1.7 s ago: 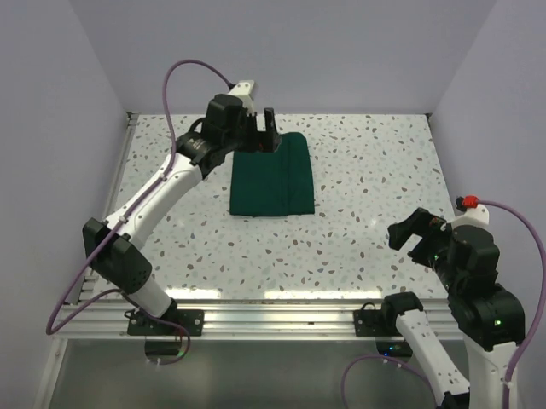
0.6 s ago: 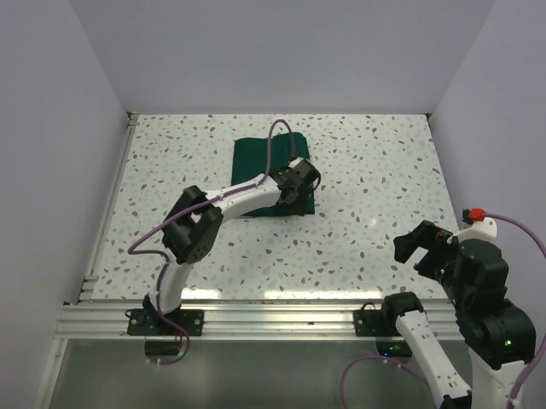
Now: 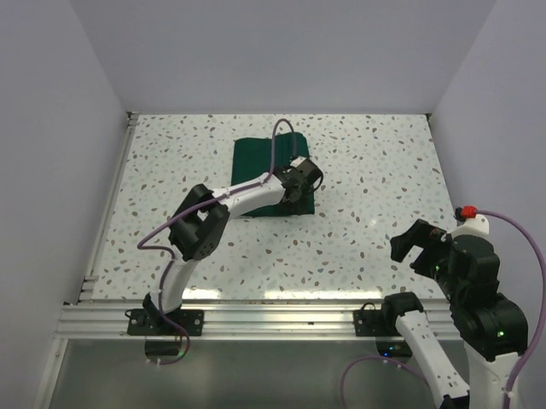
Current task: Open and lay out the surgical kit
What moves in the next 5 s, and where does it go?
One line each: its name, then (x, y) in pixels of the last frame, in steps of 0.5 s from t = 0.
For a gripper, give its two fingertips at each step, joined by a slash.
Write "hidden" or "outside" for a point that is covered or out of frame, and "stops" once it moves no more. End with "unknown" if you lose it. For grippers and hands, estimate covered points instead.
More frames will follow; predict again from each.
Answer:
green surgical cloth: (272, 176) (272, 176) (271, 175) (247, 175) (243, 178) (243, 178) (243, 178) (250, 179) (257, 179) (264, 180) (264, 180)
robot's left gripper: (275, 202)/(293, 208) (272, 202)/(279, 203) (267, 187)/(267, 187) (174, 181)/(201, 171) (183, 205)/(210, 198) (184, 205)/(211, 197) (185, 208)/(211, 199) (190, 207)/(215, 198) (203, 203)/(227, 196) (202, 203)/(226, 196) (193, 201)/(218, 195)
robot's right gripper: (393, 238)/(425, 249) (392, 238)/(423, 249) (388, 232)/(420, 244) (350, 196)/(379, 205) (275, 174)/(302, 174) (264, 196)/(283, 194) (278, 202)/(279, 201) (289, 185)/(289, 185) (341, 200)/(369, 199) (336, 151)/(361, 155) (329, 151)/(344, 155)

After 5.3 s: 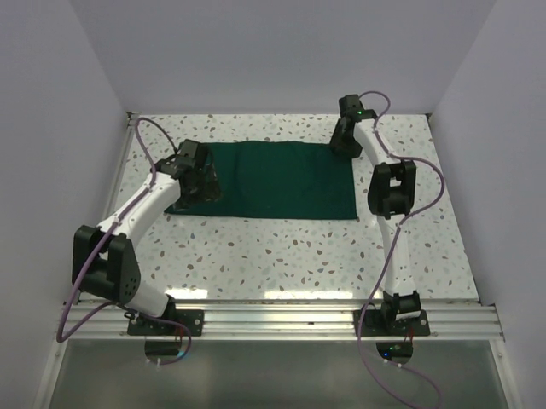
robot's left gripper: (188, 206)/(213, 200) (183, 216)/(209, 209) (181, 220)/(207, 212) (180, 224)/(206, 216) (180, 226)/(206, 218) (180, 225)/(206, 218) (180, 224)/(206, 216) (180, 224)/(206, 217) (180, 224)/(206, 216) (180, 223)/(207, 216) (175, 237)/(202, 229)
robot's right gripper: (336, 152)/(349, 157) (339, 149)/(348, 153) (341, 149)/(344, 150) (338, 150)/(344, 152) (332, 154)/(337, 155) (339, 153)/(341, 153) (339, 156)/(345, 157) (341, 157)/(343, 157) (333, 147)/(342, 148) (330, 153)/(342, 154) (338, 146)/(347, 148)

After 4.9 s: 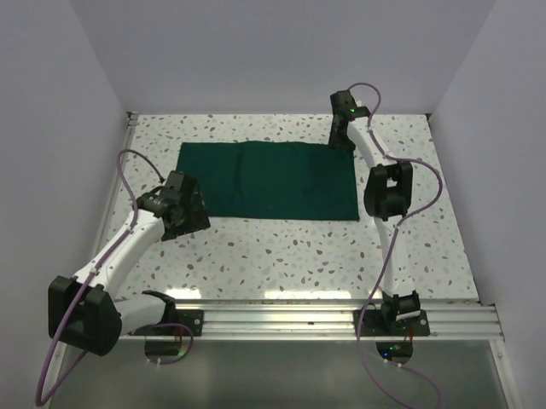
green surgical cloth: (265, 181) (265, 181) (265, 181) (265, 181) (265, 181) (264, 181) (261, 197) (265, 222) (268, 233) stops
robot's left gripper: (176, 235)/(202, 228) (173, 239)/(199, 231) (172, 240)/(198, 231) (172, 240)/(199, 232) (170, 226)/(198, 219) (165, 204)/(196, 197) (153, 195)/(185, 183) (146, 210)/(177, 194) (161, 191)/(191, 180) (154, 159)/(177, 149) (176, 171)/(194, 164)
robot's right gripper: (337, 149)/(347, 150) (338, 140)/(347, 143) (339, 142)/(350, 145) (343, 145)/(345, 145) (344, 144)/(344, 144) (304, 146)/(304, 146) (336, 242)/(336, 242) (350, 271)/(380, 276) (333, 228)/(365, 228) (350, 150)/(375, 158) (344, 162)/(366, 169)

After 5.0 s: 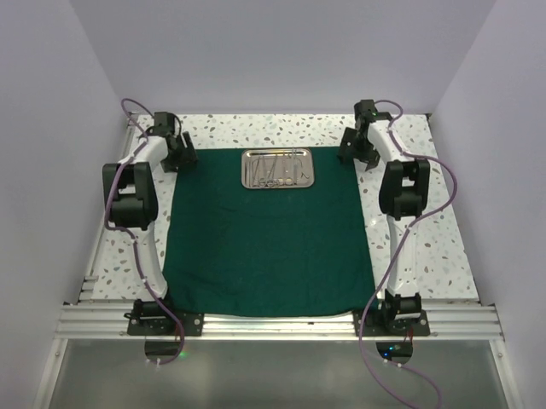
green surgical cloth: (268, 233) (269, 228) (269, 220) stops
slim steel tweezers: (295, 170) (296, 166) (295, 159) (295, 159) (295, 159) (295, 159) (295, 159) (295, 159) (296, 159) (297, 159) (302, 159)
robot's left gripper: (178, 170)/(195, 164) (199, 161)/(199, 161) (196, 157)/(196, 157) (173, 164)/(195, 154) (167, 158)/(190, 147) (163, 185)/(188, 174) (159, 197)/(184, 185) (158, 198)/(183, 187) (159, 199)/(184, 188) (161, 203)/(185, 193) (164, 205)/(188, 195)
robot's right gripper: (344, 163)/(365, 169) (351, 160)/(351, 160) (350, 152)/(350, 152) (346, 144)/(366, 152) (310, 124)/(329, 130) (295, 148)/(307, 150) (288, 154)/(299, 156) (295, 156)/(295, 156) (298, 157)/(298, 157) (299, 157)/(299, 157) (301, 154)/(301, 154)

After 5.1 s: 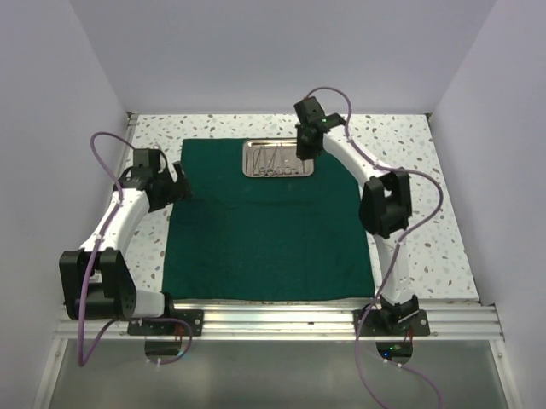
slim steel tweezers: (303, 158) (315, 194) (301, 165) (299, 159) (299, 159) (301, 159) (303, 159) (303, 159) stops
robot's right gripper: (303, 158)/(303, 158) (318, 200)/(318, 200) (282, 141)/(282, 141) (298, 152)/(298, 152) (299, 153)/(301, 153) (302, 150)/(302, 150) (304, 151)/(304, 151) (301, 151)/(310, 151) (304, 151)/(312, 151) (305, 152)/(310, 152) (308, 151)/(308, 151)

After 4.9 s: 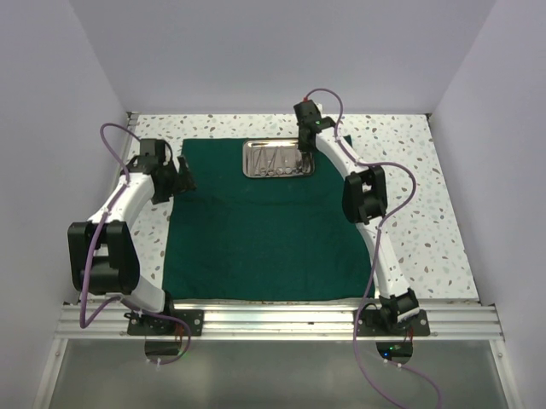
slim steel tweezers: (305, 158) (307, 149) (316, 164) (332, 215) (332, 234) (331, 248) stops
robot's left gripper: (169, 199)/(193, 189) (170, 197)/(194, 188) (171, 196)/(194, 187) (177, 186)/(199, 176) (185, 183)/(208, 174) (184, 182)/(207, 173) (176, 175)/(200, 166) (169, 180)/(194, 170) (171, 189)/(195, 180) (163, 196)/(190, 187) (161, 199)/(187, 189)
robot's right gripper: (308, 151)/(308, 151) (308, 149)/(308, 149) (314, 138)/(314, 138) (339, 222)/(339, 222) (334, 237)/(334, 237) (308, 201)/(329, 200) (296, 149)/(310, 149) (304, 151)/(315, 152) (291, 142)/(302, 143) (291, 144)/(300, 144) (288, 150)/(288, 150)

